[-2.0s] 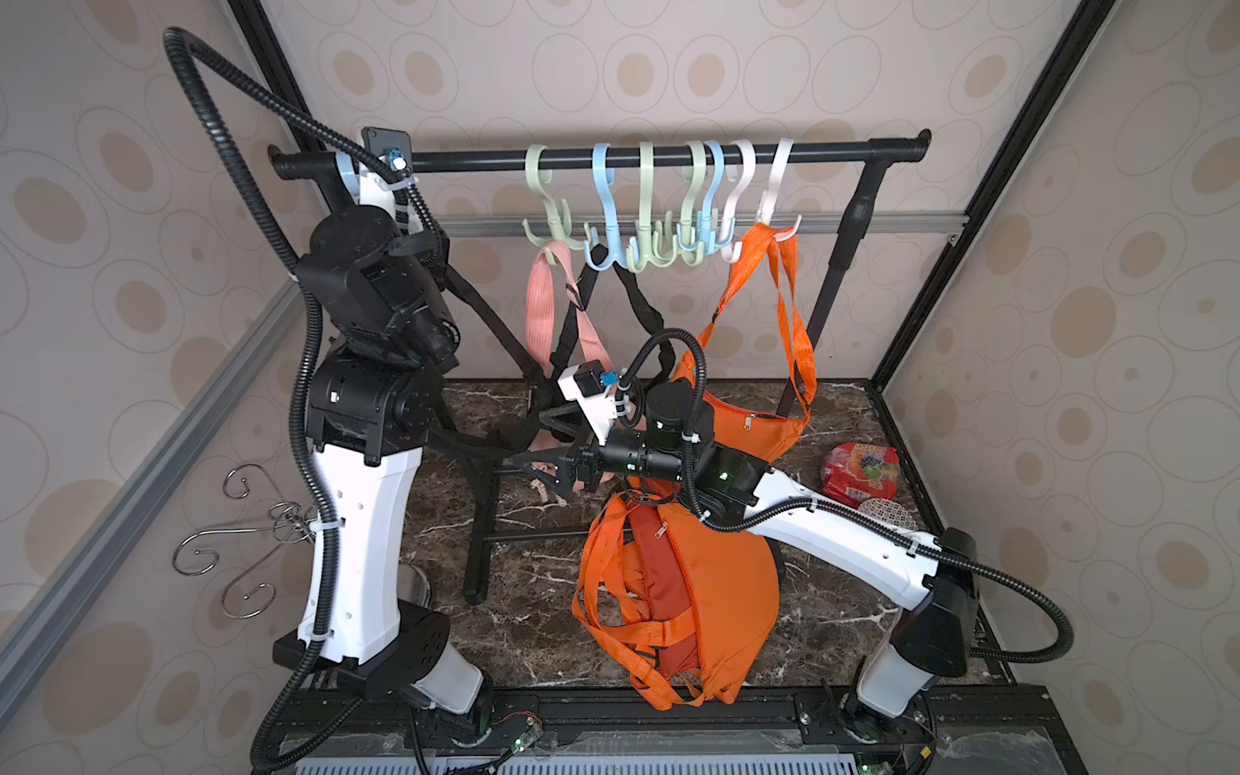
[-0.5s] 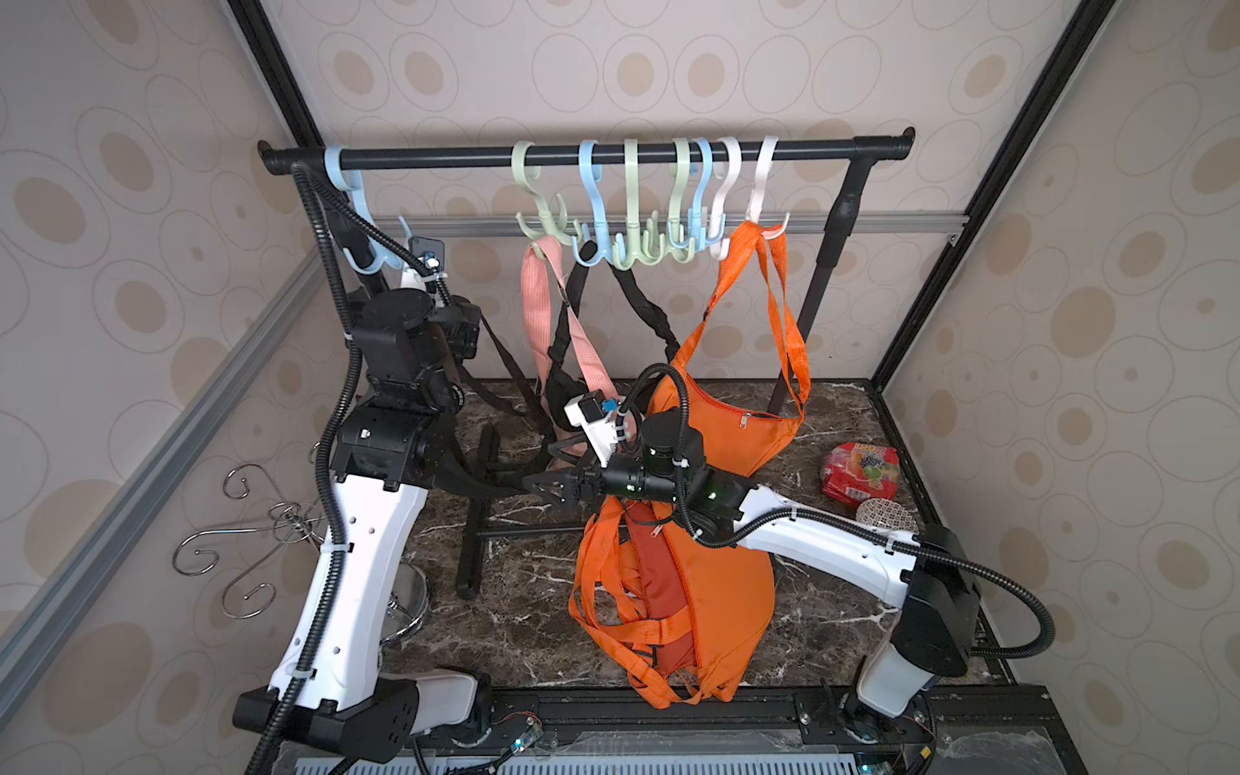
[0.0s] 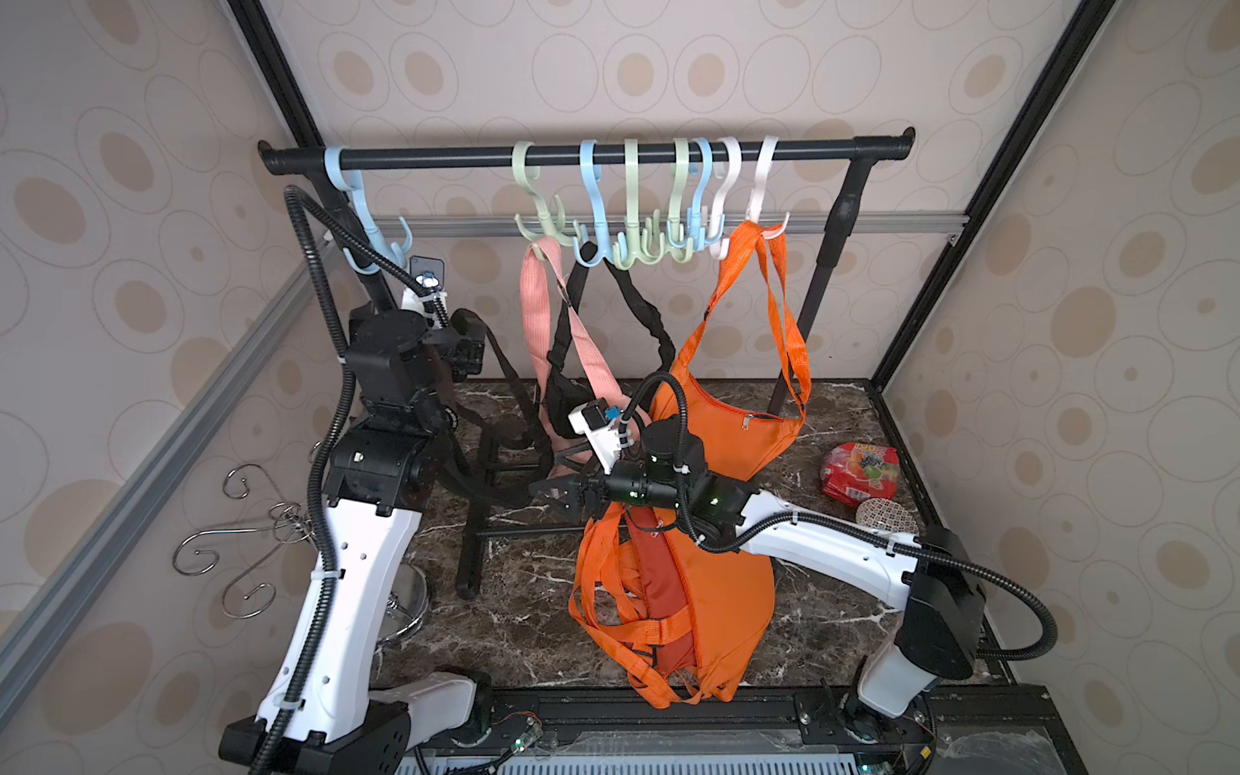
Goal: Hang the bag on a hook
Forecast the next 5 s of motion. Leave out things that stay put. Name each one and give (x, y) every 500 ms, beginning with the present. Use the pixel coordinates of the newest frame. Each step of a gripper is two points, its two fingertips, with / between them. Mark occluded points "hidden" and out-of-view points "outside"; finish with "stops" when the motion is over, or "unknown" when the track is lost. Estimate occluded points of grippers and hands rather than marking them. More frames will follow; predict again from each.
black sling bag: (496, 457) (494, 475) (500, 512) (498, 510) (497, 535) (535, 546) (632, 537) (690, 548) (684, 521) (681, 601) (674, 607)
left gripper: (473, 324)/(479, 331) (465, 345)/(469, 355) (459, 360)/(463, 370) (467, 373)/(471, 384) (495, 386)/(501, 398) (518, 406)/(525, 425) (534, 440)/(537, 473) (548, 508)/(548, 542) (556, 504)/(556, 537) (551, 511)/(553, 535) (562, 510)/(568, 533)
right gripper: (529, 484)/(533, 494) (533, 428)/(537, 438) (533, 475)/(537, 484) (530, 470)/(534, 480) (541, 460)/(545, 469) (569, 441)/(573, 450) (618, 413)/(621, 420) (639, 440)/(643, 448) (666, 422)/(671, 430) (692, 550)/(698, 560) (672, 554)/(680, 565)

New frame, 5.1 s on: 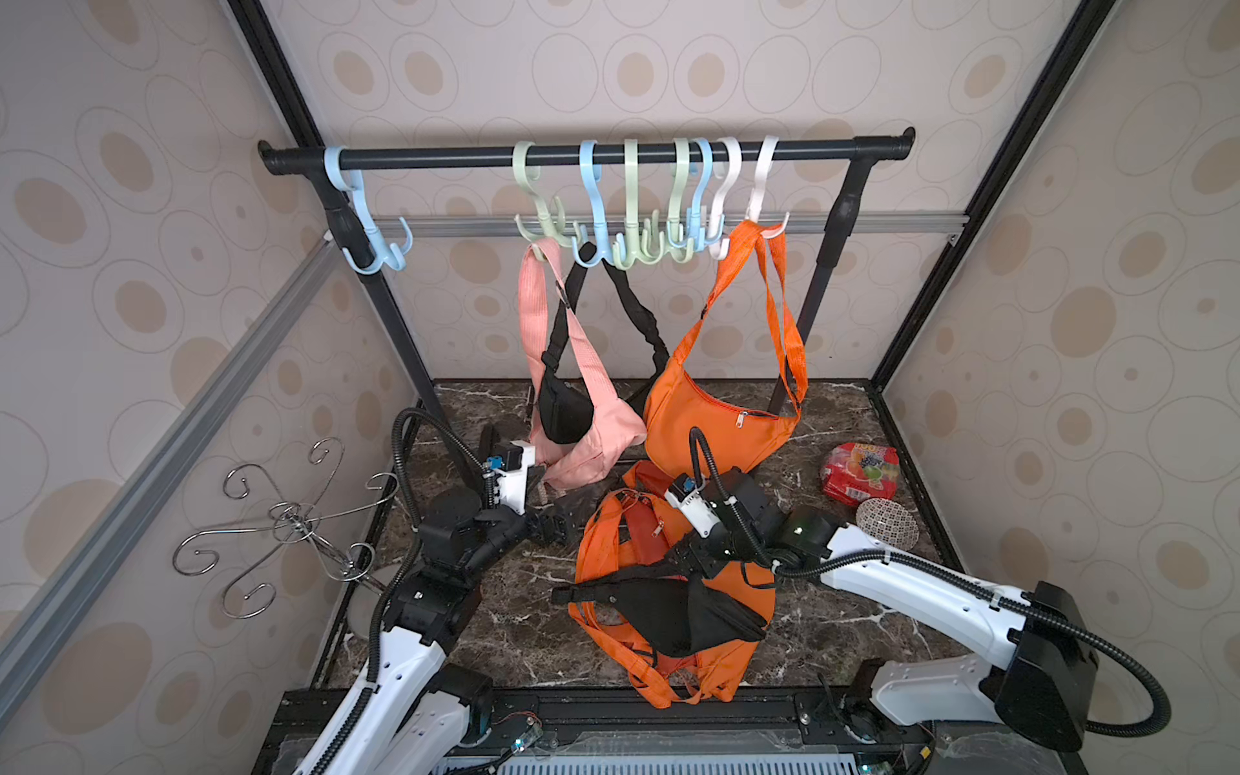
black sling bag: (672, 608) (678, 635) (690, 651) (689, 657) (686, 651) (701, 580) (678, 482) (654, 424) (659, 375) (660, 363) (655, 381)
left gripper: (564, 510)/(572, 533) (616, 523)/(604, 554) (628, 533)/(620, 570) (615, 520)/(603, 555) (598, 522)/(592, 550) (589, 525)/(585, 548) stops
right gripper: (668, 554)/(676, 566) (690, 572)/(721, 599) (699, 608)/(727, 632) (682, 669)/(702, 687) (680, 646)/(691, 657) (696, 510)/(703, 518) (682, 387)/(688, 395) (643, 269)/(649, 277) (643, 193)/(649, 200) (660, 230)/(671, 247) (671, 313)/(691, 344)

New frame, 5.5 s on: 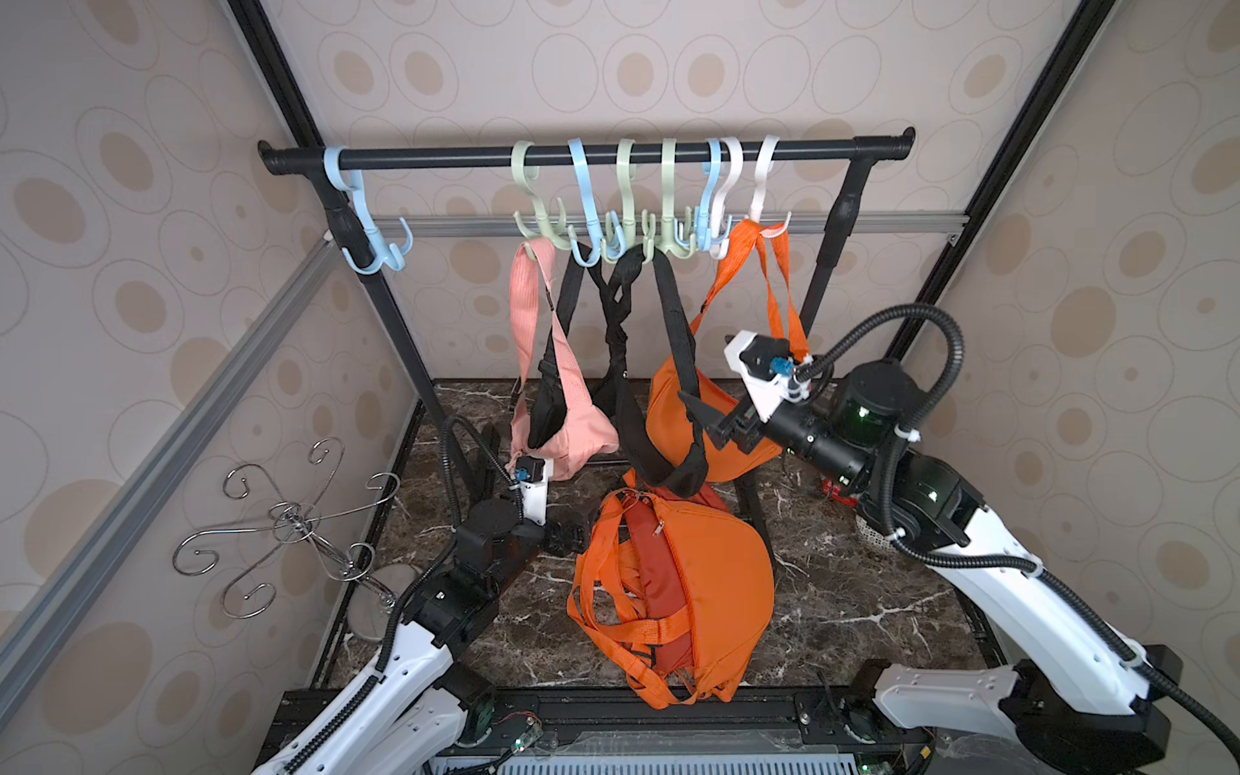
bright orange crescent bag: (699, 587) (699, 587) (699, 587) (699, 587) (696, 579) (690, 544) (690, 485) (698, 426) (708, 382) (704, 392) (699, 403)
dark orange waist bag: (659, 577) (659, 577) (659, 577) (659, 577) (659, 577) (661, 574) (666, 567) (669, 560) stops
left gripper: (585, 521)/(581, 546) (572, 517)/(572, 544) (527, 508)/(539, 533) (519, 513)/(531, 537) (521, 507)/(532, 533) (527, 484)/(546, 508) (535, 446)/(574, 462) (540, 429)/(585, 443) (543, 432)/(584, 445) (547, 454)/(581, 464) (550, 475)/(577, 482)
right gripper: (682, 395)/(711, 442) (653, 624)/(672, 645) (597, 661)/(616, 680) (596, 658)/(613, 674) (601, 624)/(610, 633) (630, 510)/(637, 518) (660, 319)/(667, 327) (690, 224)/(696, 232) (711, 221)/(718, 232) (702, 331)/(717, 355) (694, 440)/(715, 479)

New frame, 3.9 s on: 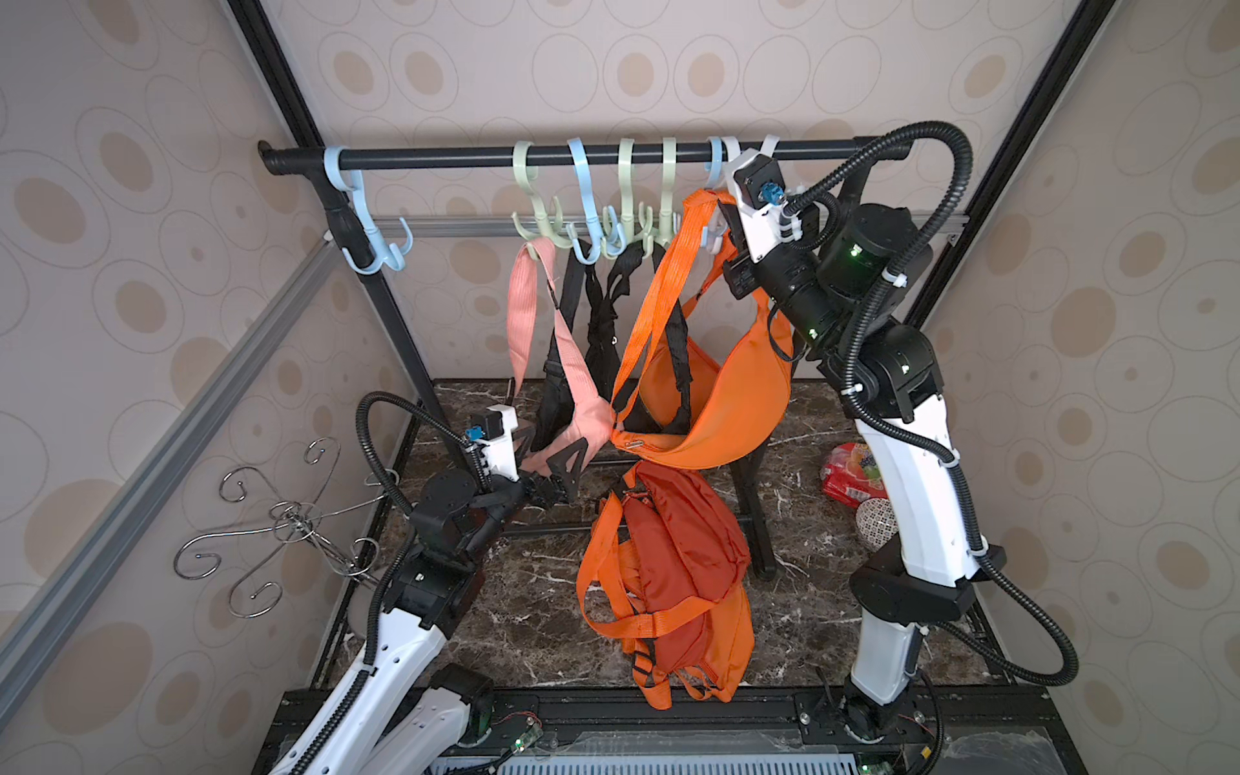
bright orange crescent bag: (709, 380) (705, 390) (700, 401) (700, 405) (701, 407) (701, 407) (701, 407) (702, 405) (703, 397) stops
dark orange waist bag: (670, 554) (670, 554) (670, 554) (670, 554) (670, 554) (655, 546) (640, 538) (629, 515) (634, 435) (642, 393) (653, 407)
left gripper: (542, 428)/(585, 442) (546, 449)/(582, 460) (549, 470)/(578, 479) (532, 491)/(553, 506) (510, 512)/(523, 535) (504, 482)/(524, 504) (498, 453)/(524, 472) (497, 428)/(530, 446) (511, 420)/(552, 440) (519, 413)/(565, 434) (517, 409)/(562, 428)
right gripper: (713, 200)/(719, 207) (704, 309)/(717, 331) (695, 418)/(715, 454) (645, 535)/(662, 561) (583, 653)/(595, 665) (583, 566)/(593, 577) (583, 480)/(591, 489) (588, 386)/(594, 394) (614, 261)/(619, 269) (635, 200)/(639, 208) (649, 234)/(653, 242)

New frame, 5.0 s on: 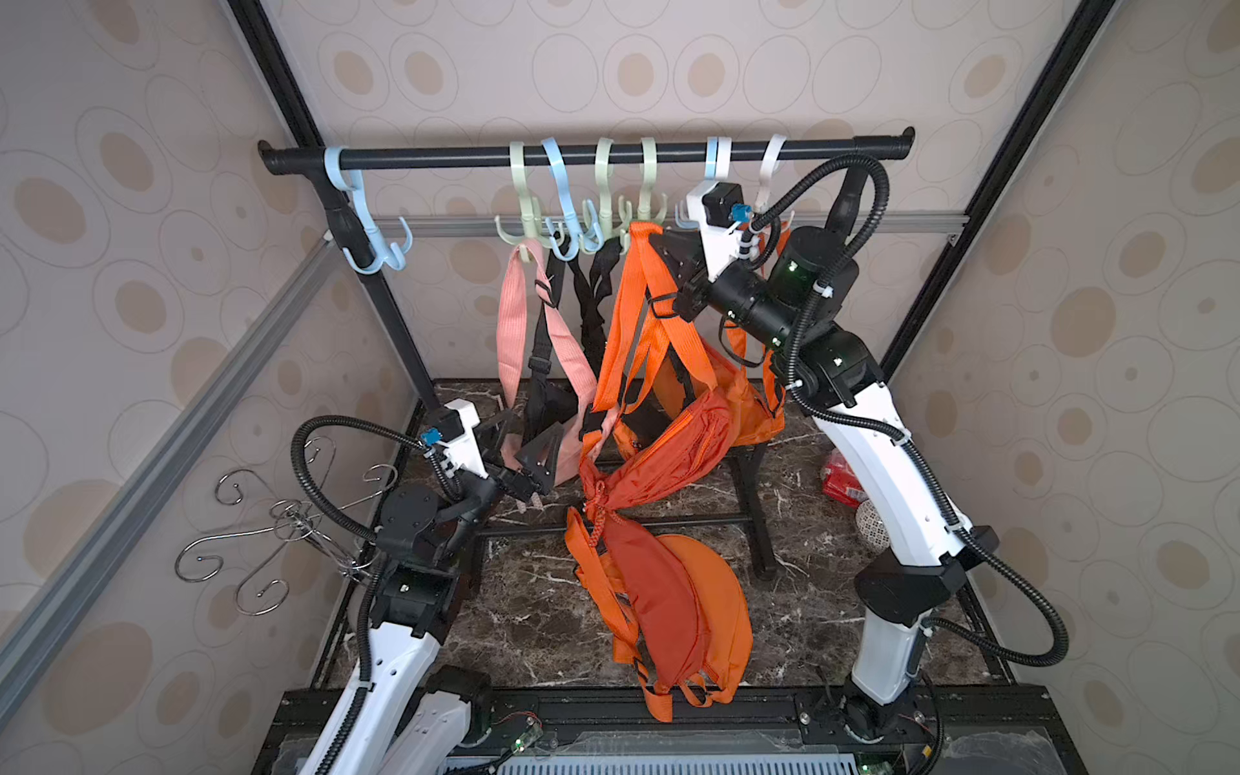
bright orange crescent bag: (703, 387) (703, 391) (703, 395) (701, 403) (701, 403) (701, 411) (699, 404) (697, 397) (701, 411) (697, 415) (701, 404)
dark orange waist bag: (653, 407) (646, 413) (639, 419) (608, 424) (597, 403) (620, 415) (625, 418) (630, 422) (651, 465) (678, 496) (664, 491)
left gripper: (517, 409)/(562, 428) (516, 408)/(561, 428) (516, 407)/(560, 428) (512, 413)/(558, 430) (523, 411)/(585, 420) (527, 403)/(568, 424) (528, 406)/(572, 427) (529, 409)/(575, 430) (564, 380)/(595, 395) (626, 403)/(645, 430) (629, 398)/(650, 427)
right gripper: (649, 234)/(653, 242) (631, 234)/(634, 241) (612, 233)/(616, 240) (548, 246)/(552, 254) (546, 232)/(550, 240) (552, 211)/(556, 219) (579, 235)/(583, 243) (606, 260)/(610, 267) (635, 316)/(637, 324) (666, 333)/(668, 341) (663, 337)/(665, 344)

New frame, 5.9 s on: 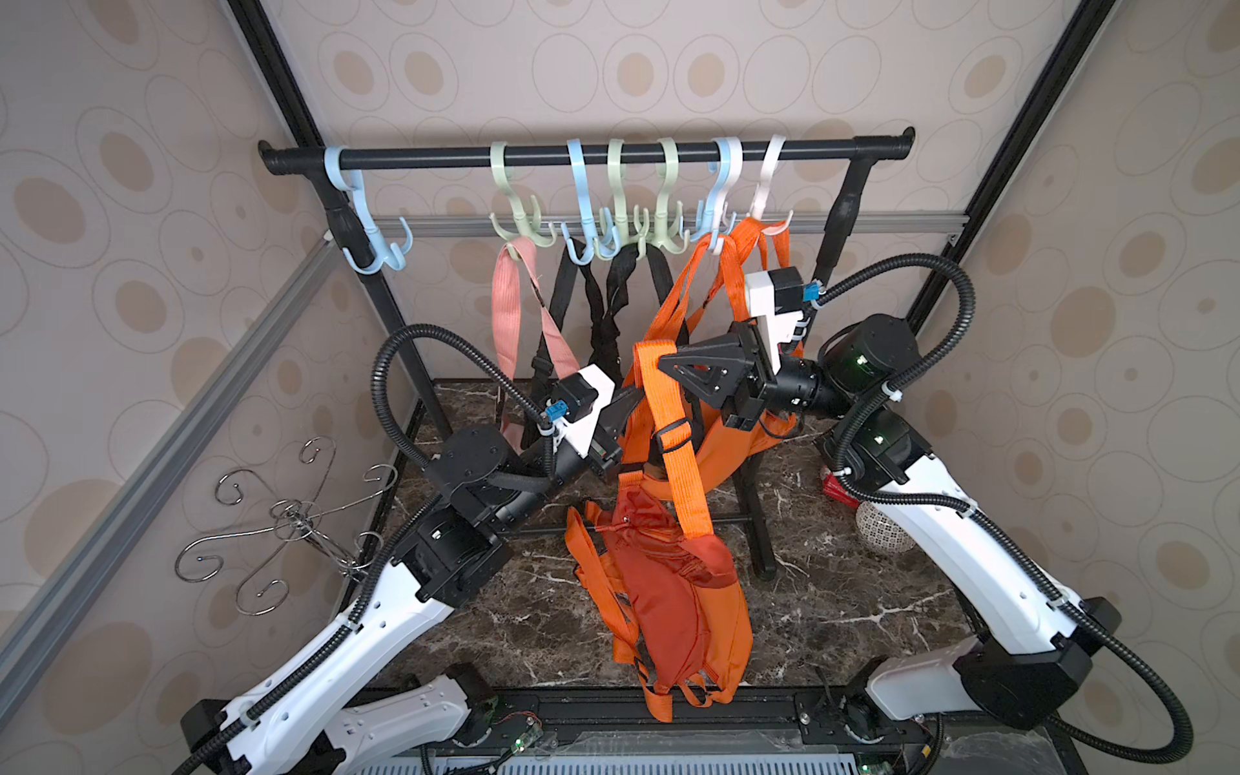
dark orange waist bag: (666, 498) (667, 493) (651, 464) (636, 448) (622, 437) (627, 417) (618, 419) stops
left gripper: (635, 391)/(641, 397) (622, 355)/(627, 361) (613, 300)/(619, 306) (612, 266)/(619, 272) (611, 240)/(619, 246) (593, 232)/(601, 237) (598, 241)/(605, 247) (598, 250)/(610, 261) (566, 303)/(587, 329) (563, 437)/(587, 446) (583, 533)/(591, 558)
right gripper: (657, 358)/(659, 366) (692, 378)/(689, 412) (737, 405)/(725, 447) (742, 421)/(728, 459) (738, 432)/(723, 465) (740, 430)/(723, 460) (743, 439)/(728, 462) (747, 444)/(732, 465) (743, 448)/(723, 476) (694, 533)/(676, 568) (645, 624)/(641, 643)

